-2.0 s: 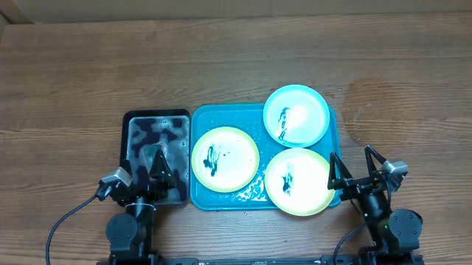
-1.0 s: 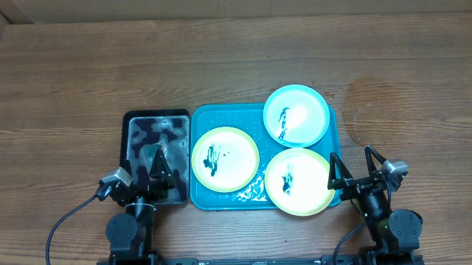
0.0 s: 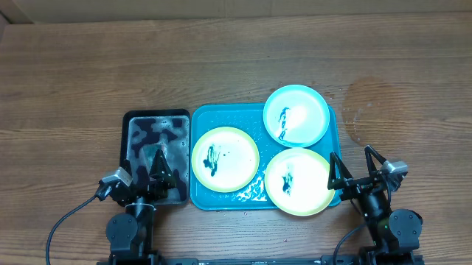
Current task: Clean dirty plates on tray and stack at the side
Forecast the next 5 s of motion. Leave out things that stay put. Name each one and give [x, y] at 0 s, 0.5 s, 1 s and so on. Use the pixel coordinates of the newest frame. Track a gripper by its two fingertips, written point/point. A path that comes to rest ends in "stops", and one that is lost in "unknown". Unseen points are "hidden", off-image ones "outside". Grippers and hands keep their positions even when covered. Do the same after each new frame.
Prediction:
robot's left gripper: [128, 161]/[159, 151] [128, 161]/[159, 151] [128, 161]/[159, 151] [128, 161]/[159, 151] [128, 161]/[159, 151] [140, 166]/[171, 159] [124, 143]/[164, 131] [129, 135]/[167, 123] [133, 138]/[170, 126] [135, 137]/[169, 126] [144, 134]/[160, 129]
robot's right gripper: [333, 153]/[366, 147] [332, 154]/[364, 148] [327, 152]/[359, 149] [315, 160]/[346, 169] [303, 167]/[334, 171] [301, 159]/[332, 162] [282, 150]/[311, 147] [240, 167]/[266, 156] [239, 151]/[262, 147] [253, 153]/[254, 153] [254, 153]/[254, 153]

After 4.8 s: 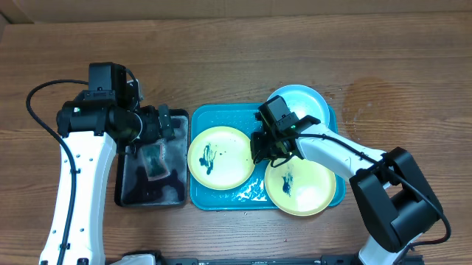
yellow plate: [221, 158] [224, 156] [225, 155] [227, 156] [228, 157] stops
green and pink sponge: [154, 161] [154, 161] [154, 161] [153, 164] [151, 166] [153, 166] [155, 167] [154, 167] [155, 166] [166, 158] [180, 149]
robot's left gripper: [134, 137]/[171, 126] [142, 136]/[152, 133] [153, 152]/[164, 150] [154, 156]/[167, 153] [147, 160]/[160, 155] [147, 160]/[157, 154] [151, 171]/[160, 165] [143, 166]/[154, 159] [144, 164]/[153, 158] [152, 166]/[152, 165] [174, 156]/[174, 156]

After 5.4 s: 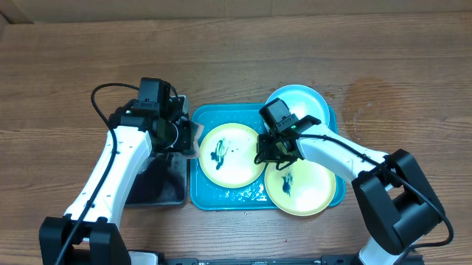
yellow plate: [232, 155] [235, 155] [238, 154] [240, 154] [240, 154] [237, 154] [233, 158] [236, 164] [238, 166] [238, 162] [237, 154]
green and pink sponge: [191, 141] [208, 145] [222, 149] [239, 153] [251, 150] [245, 142] [228, 148] [229, 167] [244, 175] [253, 171] [251, 155]
robot's left gripper: [189, 142]/[190, 142] [215, 146]/[215, 146] [219, 151]/[220, 151] [247, 159]/[247, 159] [259, 146]/[259, 146] [242, 140]/[242, 140] [218, 152]/[218, 152] [220, 165]/[220, 165] [249, 187]/[249, 187] [257, 170]/[257, 170] [251, 160]/[252, 160]

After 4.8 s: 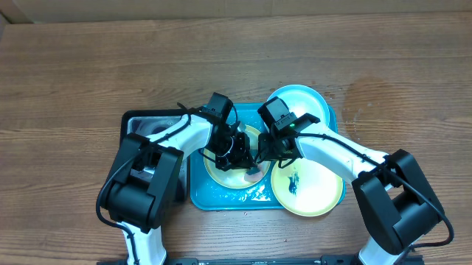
green and pink sponge: [252, 165] [249, 140] [245, 142] [241, 144] [241, 149] [249, 158] [256, 161] [253, 160] [233, 151] [228, 156] [205, 149]
robot's left gripper: [253, 165]/[253, 165] [247, 139]/[247, 139] [232, 146]/[232, 146] [230, 147]/[230, 147] [244, 148]/[245, 148] [251, 158]/[251, 158] [261, 167]/[261, 167] [264, 162]/[264, 162] [233, 143]/[233, 143] [225, 152]/[225, 152] [220, 145]/[220, 145]

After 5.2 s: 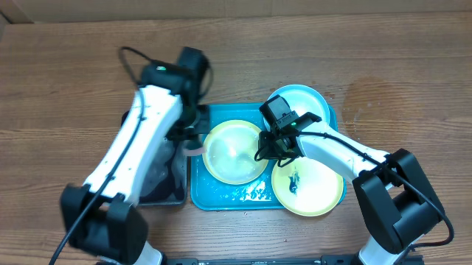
yellow plate: [235, 152] [233, 151] [247, 149] [251, 179] [230, 177] [236, 160] [263, 145] [267, 131] [262, 132] [252, 121] [244, 120]
green and pink sponge: [193, 144] [161, 150] [161, 148] [159, 148] [150, 149] [140, 147] [143, 144] [143, 143] [144, 142] stops
robot's left gripper: [194, 138]/[194, 138] [158, 142]/[159, 142] [159, 140]/[159, 140] [158, 142]/[158, 142] [146, 142]/[146, 142] [139, 139]/[139, 139] [140, 139]/[140, 139] [140, 138]/[140, 138] [142, 135]/[143, 135] stops
robot's right gripper: [268, 152]/[268, 152] [263, 145]/[263, 145] [289, 161]/[290, 161] [292, 198]/[292, 198] [262, 175]/[262, 175] [269, 152]/[269, 152] [298, 137]/[299, 137] [310, 119]/[310, 119] [289, 124]/[290, 123] [263, 121]/[263, 121] [260, 116]/[260, 116]

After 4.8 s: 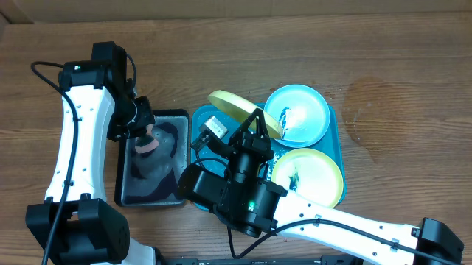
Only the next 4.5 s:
yellow plate: [246, 115] [243, 127] [235, 162] [323, 115] [381, 101] [382, 108] stops
green and pink sponge: [147, 141] [147, 141] [147, 140] [147, 140] [147, 140] [148, 138] [149, 135] [150, 132] stops
robot's right gripper: [263, 114]/[263, 114] [259, 122]/[259, 122] [266, 152]/[267, 152] [342, 106]/[342, 106] [406, 130]/[406, 130] [398, 122]/[407, 134] [346, 109]/[363, 117] [335, 169]/[350, 175] [332, 196]/[346, 205] [335, 197]/[340, 199]

